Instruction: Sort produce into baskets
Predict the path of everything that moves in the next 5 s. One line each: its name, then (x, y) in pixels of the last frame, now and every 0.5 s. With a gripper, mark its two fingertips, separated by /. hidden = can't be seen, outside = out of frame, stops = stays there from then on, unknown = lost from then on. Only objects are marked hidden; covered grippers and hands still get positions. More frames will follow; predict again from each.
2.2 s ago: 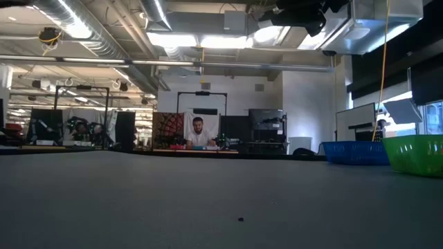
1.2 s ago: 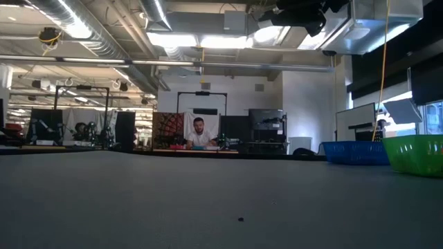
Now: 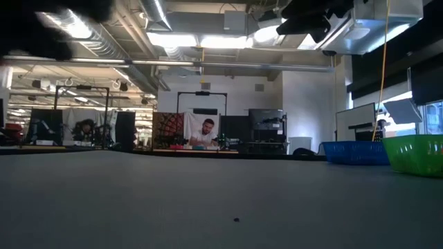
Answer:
small red vegetable: hidden (163, 64) (222, 47) (244, 49) (278, 64) (312, 79) hidden hidden hidden hidden hidden
robot's left gripper: outside (179, 63)/(178, 60) (227, 42)/(227, 40) (234, 33)/(234, 31) (234, 37)/(235, 27) (221, 55)/(220, 46) (221, 67)/(220, 59) (221, 68)/(220, 60) (225, 66)/(227, 53) (234, 47)/(235, 25) (33, 49)/outside
robot's right gripper: (282, 17)/(278, 33) (273, 41)/(273, 61) (223, 34)/(226, 49) (220, 43)/(221, 46) (234, 36)/(235, 39) (296, 64)/(297, 65) (330, 109)/(332, 109) (342, 136)/(344, 135) (341, 138)/(349, 132) (311, 98)/(316, 101) (289, 63)/(290, 72)

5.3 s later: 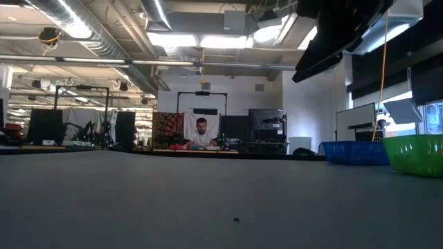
robot's left gripper: outside outside outside outside outside (142, 5)/outside outside (235, 1)/outside (234, 10)/outside (234, 19)/(237, 10) (234, 18)/(237, 9)
robot's right gripper: (296, 71)/(294, 81) (297, 70)/(295, 81) (297, 70)/(295, 81) (296, 71)/(295, 81) (296, 68)/(294, 80) (273, 40)/(271, 55) (232, 6)/(228, 28) outside/(228, 2) outside/(234, 14) (239, 6)/(237, 20) (236, 1)/(235, 14)

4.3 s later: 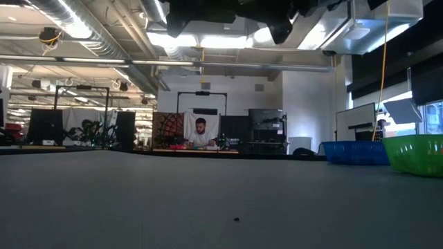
small green vegetable: (219, 13) (219, 14) (219, 15) (248, 29) (284, 46) (325, 86) (363, 89) hidden hidden hidden hidden
robot's left gripper: (235, 19)/(238, 10) (234, 19)/(237, 9) (234, 19)/(236, 10) (234, 21)/(239, 2) (188, 9)/outside (179, 34)/(182, 21) (179, 38)/(181, 26) (180, 40)/(183, 29) (180, 40)/(183, 29) (189, 30)/(191, 19) (201, 24)/(198, 19)
robot's right gripper: outside/(236, 11) (236, 0)/(235, 14) (235, 8)/(235, 11) (235, 11)/(234, 11) (278, 32)/(278, 32) (328, 79)/(328, 79) (365, 80)/(365, 80) outside outside outside (345, 34)/(342, 37)

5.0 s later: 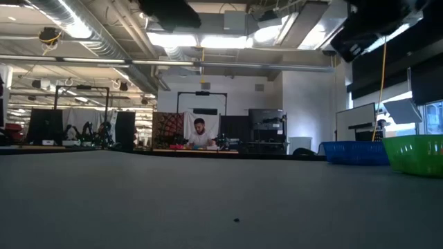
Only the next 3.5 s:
robot's left gripper: (201, 24)/(198, 19) (190, 55)/(190, 55) (188, 58)/(188, 58) (159, 59)/(159, 59) (135, 76)/(135, 76) (122, 68)/(122, 67) stops
robot's right gripper: (345, 34)/(342, 37) (334, 54)/(333, 55) (342, 70)/(342, 70) (340, 74)/(340, 75) stops

